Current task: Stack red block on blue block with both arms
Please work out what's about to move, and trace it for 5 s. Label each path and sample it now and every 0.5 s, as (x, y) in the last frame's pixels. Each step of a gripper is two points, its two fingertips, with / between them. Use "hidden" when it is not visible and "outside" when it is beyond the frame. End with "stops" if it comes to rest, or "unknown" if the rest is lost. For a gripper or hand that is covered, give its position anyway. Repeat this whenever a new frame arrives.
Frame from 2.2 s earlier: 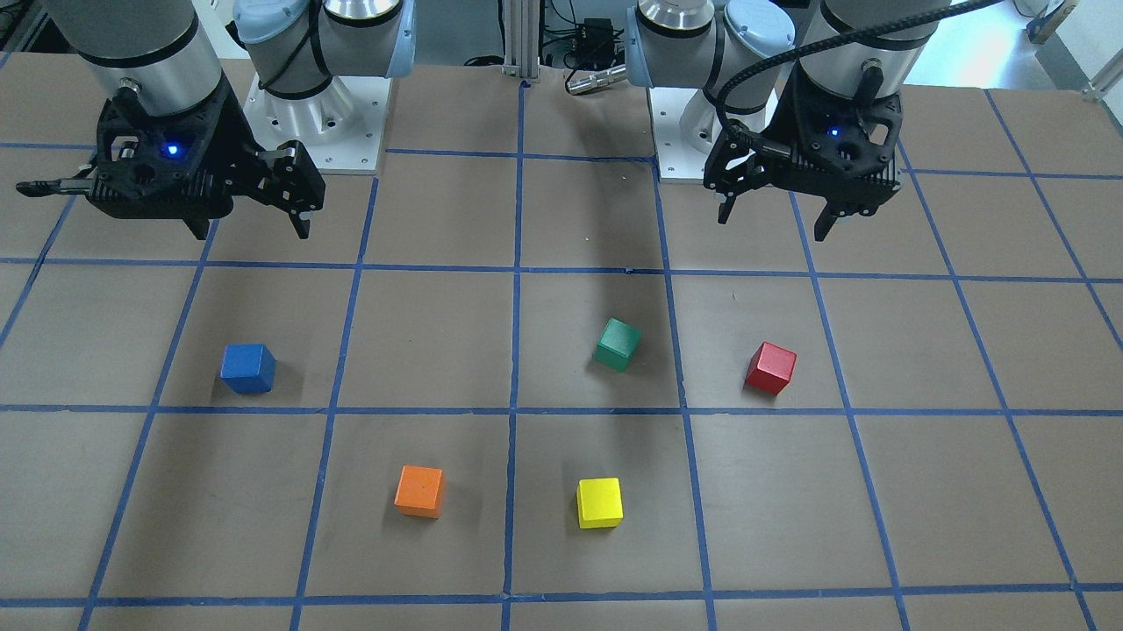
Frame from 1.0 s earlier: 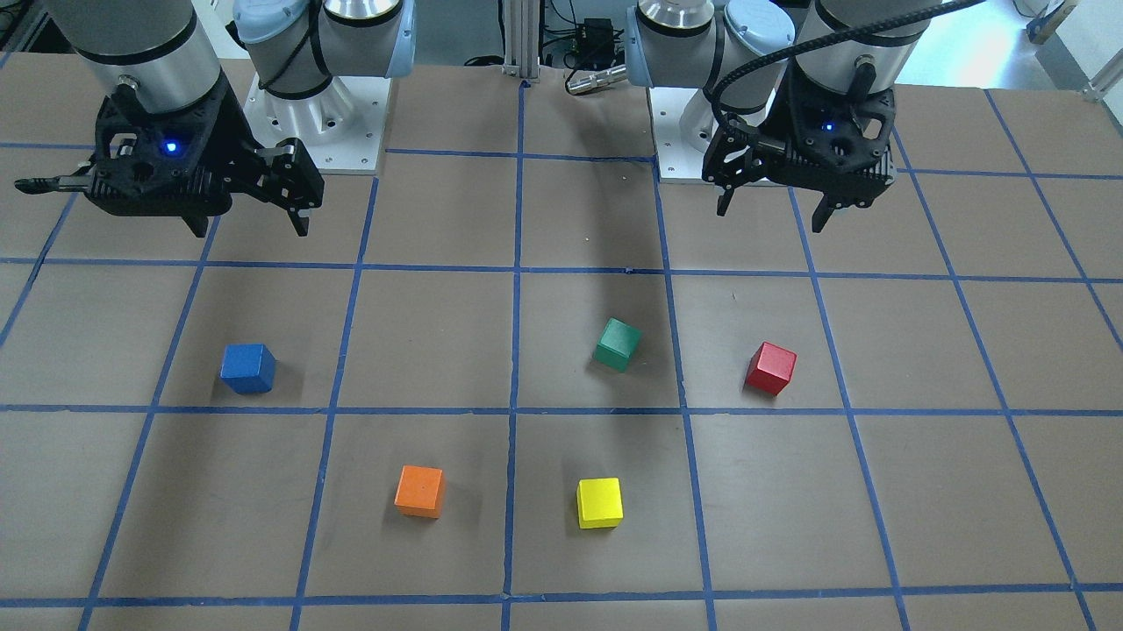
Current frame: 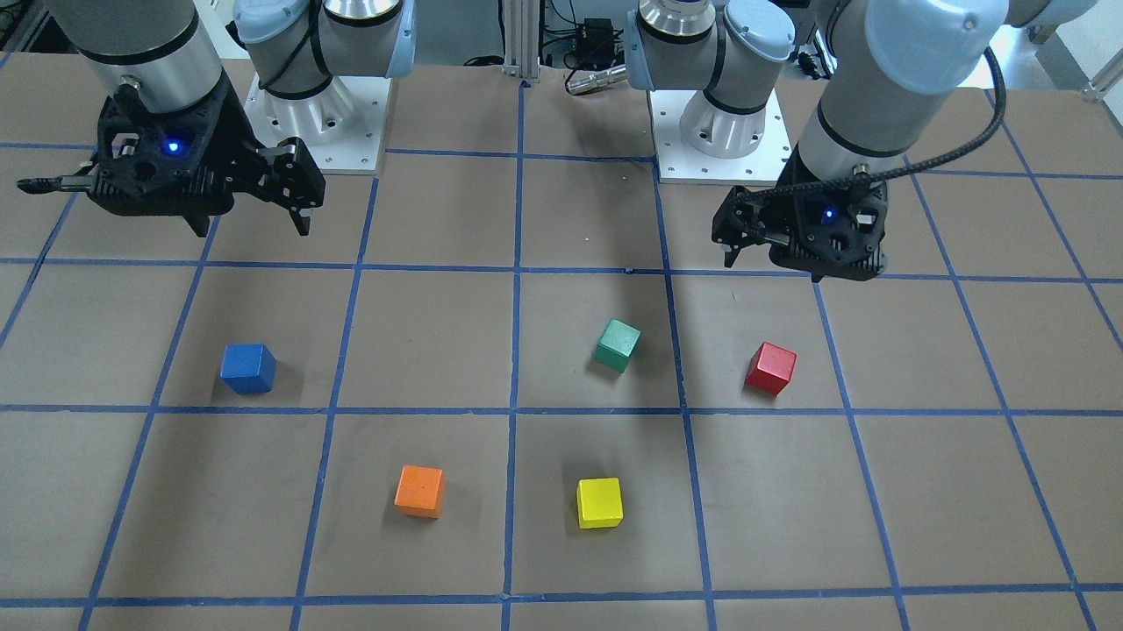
red block: (770, 368) (770, 368) (770, 368) (770, 368) (770, 368) (770, 368) (762, 371) (736, 377) (628, 391) (555, 402) (524, 408)
robot's left gripper: (811, 275)/(732, 262) (814, 307)/(745, 295) (804, 336)/(742, 320) (806, 352)/(749, 332) (799, 366)/(747, 349) (800, 377)/(749, 361) (788, 377)/(755, 366) (759, 381)/(722, 372) (654, 396)/(614, 392) (561, 407)/(523, 406) (536, 411)/(499, 410)

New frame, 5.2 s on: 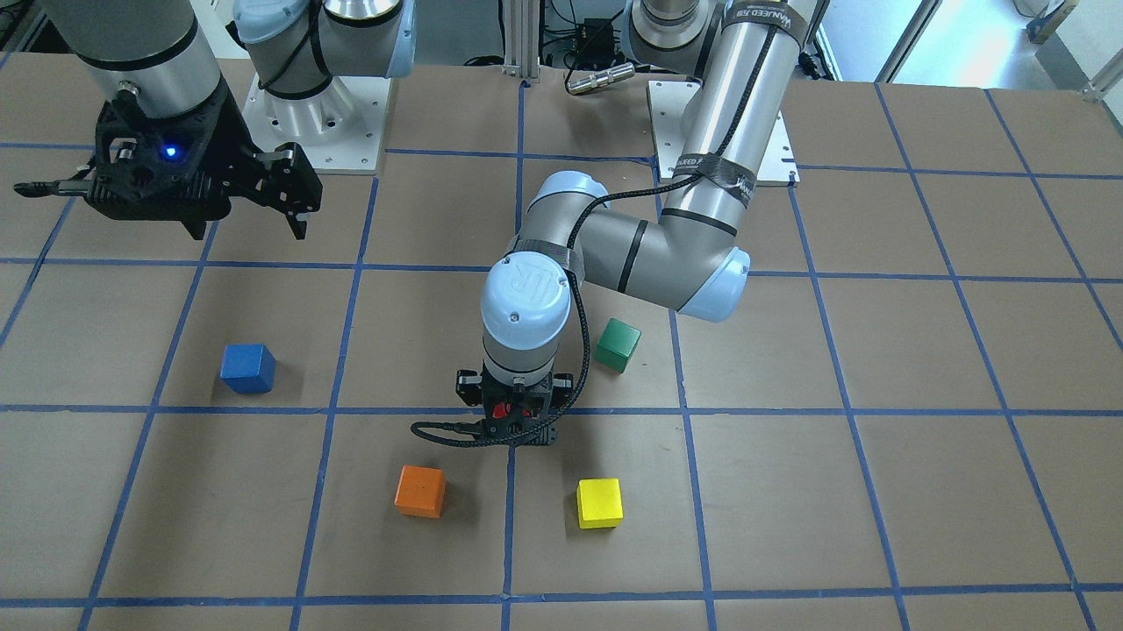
red block: (509, 410) (511, 410) (512, 410) (512, 410) (512, 410) (512, 410) (512, 410) (512, 410) (512, 410) (505, 409) (462, 400)
robot's left gripper: (536, 411)/(497, 410) (608, 405)/(536, 404) (733, 349)/(653, 345) (807, 265)/(719, 256) (819, 254)/(730, 242) (817, 249)/(728, 238) stops
robot's right gripper: (299, 234)/(207, 234) (298, 237)/(207, 237) (305, 249)/(214, 249) (370, 290)/(281, 298) (471, 341)/(392, 355) (526, 359)/(456, 376) (544, 376)/(480, 396) (544, 388)/(483, 409) (544, 394)/(485, 415) (535, 401)/(495, 416) (521, 391)/(483, 404)

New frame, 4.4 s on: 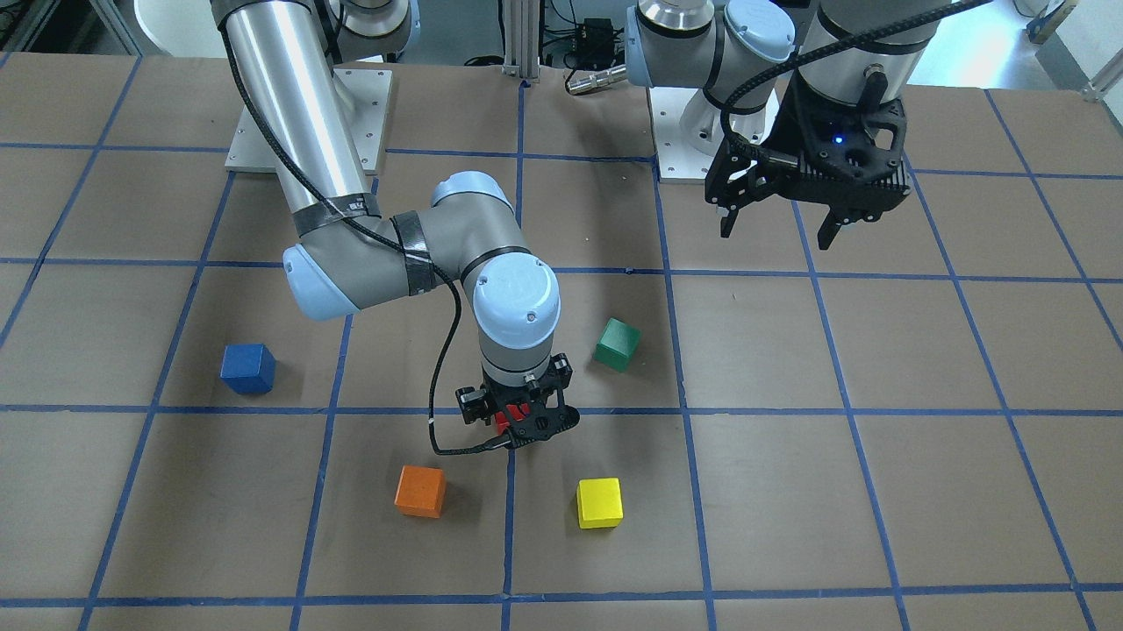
red block: (512, 410) (469, 402) (426, 393) (371, 381) (306, 366) (240, 351) (229, 345) (234, 343) stops
robot's right gripper: (538, 399)/(492, 416) (530, 395)/(492, 408) (427, 378)/(382, 386) (316, 350)/(269, 350) (257, 348)/(213, 347) (249, 350)/(207, 349) (256, 344)/(215, 344) stops

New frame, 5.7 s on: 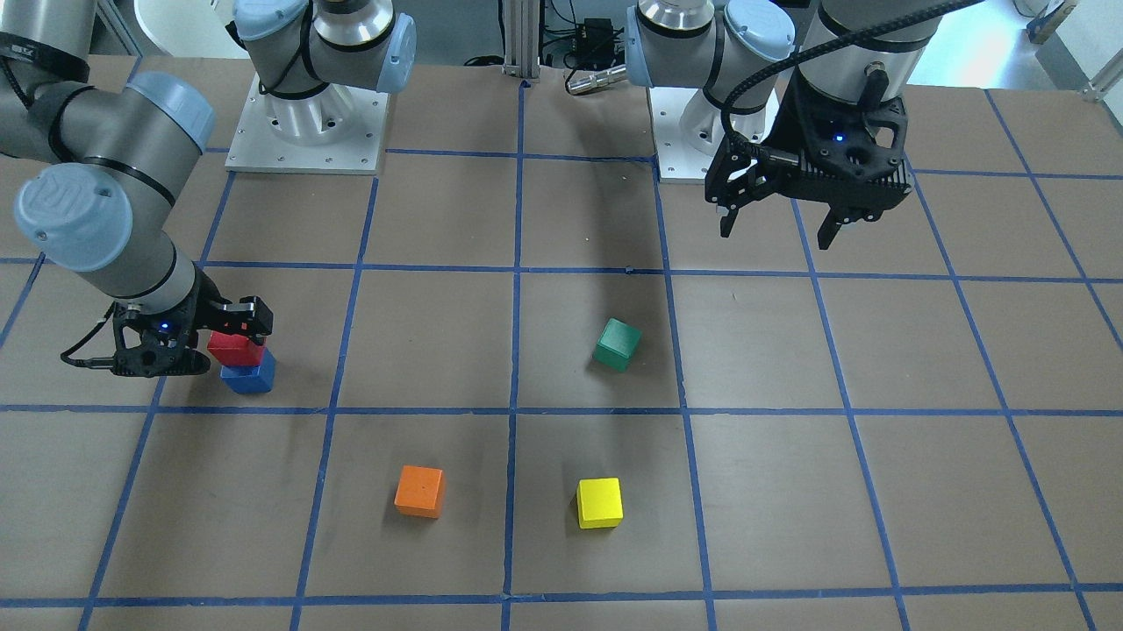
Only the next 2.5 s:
robot's right gripper: (260, 340)/(200, 342) (229, 313)/(149, 315) (239, 265)/(145, 266) (291, 233)/(197, 238) (331, 216)/(241, 223) (329, 222)/(238, 228)

